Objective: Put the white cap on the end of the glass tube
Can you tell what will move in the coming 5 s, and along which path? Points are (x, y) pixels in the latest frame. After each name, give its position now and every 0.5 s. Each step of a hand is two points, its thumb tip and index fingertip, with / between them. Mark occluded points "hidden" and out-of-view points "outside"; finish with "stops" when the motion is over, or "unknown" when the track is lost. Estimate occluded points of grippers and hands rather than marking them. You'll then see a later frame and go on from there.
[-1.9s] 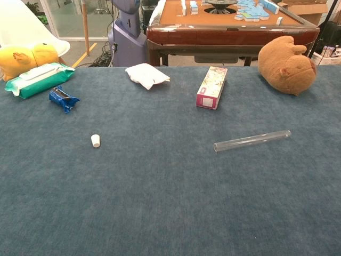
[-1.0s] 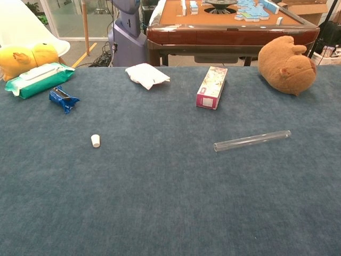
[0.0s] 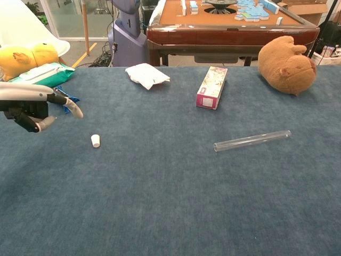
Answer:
white cap: (95, 141) (95, 141) (95, 141) (96, 141) (96, 144) (95, 146) stops
left robot hand: (55, 118)/(82, 117) (67, 126)/(91, 125) (71, 133)/(95, 132) (74, 136)/(97, 137) (74, 139)/(98, 139) (72, 141)/(98, 140) (75, 138)/(95, 130) (83, 143)/(96, 130) (89, 149)/(100, 138) (92, 150)/(99, 142) (93, 150)/(98, 143)

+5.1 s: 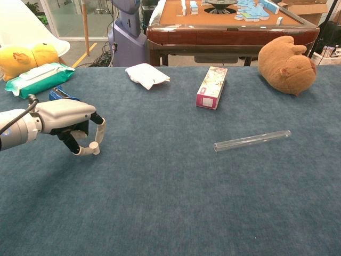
white cap: (95, 148) (97, 138) (74, 122) (64, 129) (61, 131) (59, 133) (58, 127) (51, 91) (38, 39) (60, 48) (76, 57)
clear glass tube: (253, 141) (253, 141) (253, 141) (253, 141) (253, 141) (253, 141) (249, 138) (222, 123) (167, 107) (137, 98) (128, 98)
left robot hand: (93, 150)/(97, 143) (95, 140)/(99, 132) (71, 123)/(76, 115) (60, 130)/(66, 122) (57, 133)/(62, 125) (56, 134)/(61, 126) (55, 128)/(60, 120) (46, 90)/(51, 83) (32, 38)/(38, 32) (53, 48)/(59, 41) (70, 56)/(75, 50)
right robot hand: outside outside (318, 97)/(306, 82) (266, 127)/(258, 113) (247, 143)/(244, 132) (245, 146)/(243, 137) (241, 143)/(241, 136) (215, 126)/(216, 119) (161, 109)/(163, 103) (132, 101)/(135, 95) (122, 100)/(126, 95)

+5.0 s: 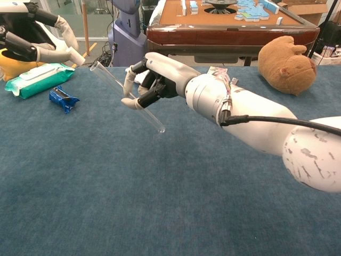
white cap: (76, 57) (81, 59) (85, 62) (88, 64) (88, 65) (95, 75) (145, 101) (160, 133) (158, 133) (157, 139) (157, 139)
clear glass tube: (128, 98) (126, 101) (125, 101) (124, 101) (123, 101) (137, 101) (187, 108) (201, 134) (199, 133) stops
left robot hand: (70, 56)/(75, 50) (76, 59)/(81, 52) (80, 62)/(85, 55) (83, 64)/(88, 57) (84, 65)/(89, 58) (76, 70)/(95, 47) (55, 72)/(74, 42) (52, 81)/(68, 49) (50, 84)/(68, 53) (44, 81)/(60, 52) outside
right robot hand: (122, 100)/(126, 95) (120, 103)/(124, 99) (119, 103)/(123, 99) (116, 103)/(120, 98) (114, 102)/(118, 97) (128, 103)/(133, 98) (179, 112)/(180, 105) (192, 138)/(194, 132) (190, 138)/(191, 131) (194, 129)/(188, 107) (289, 75)/(283, 53)

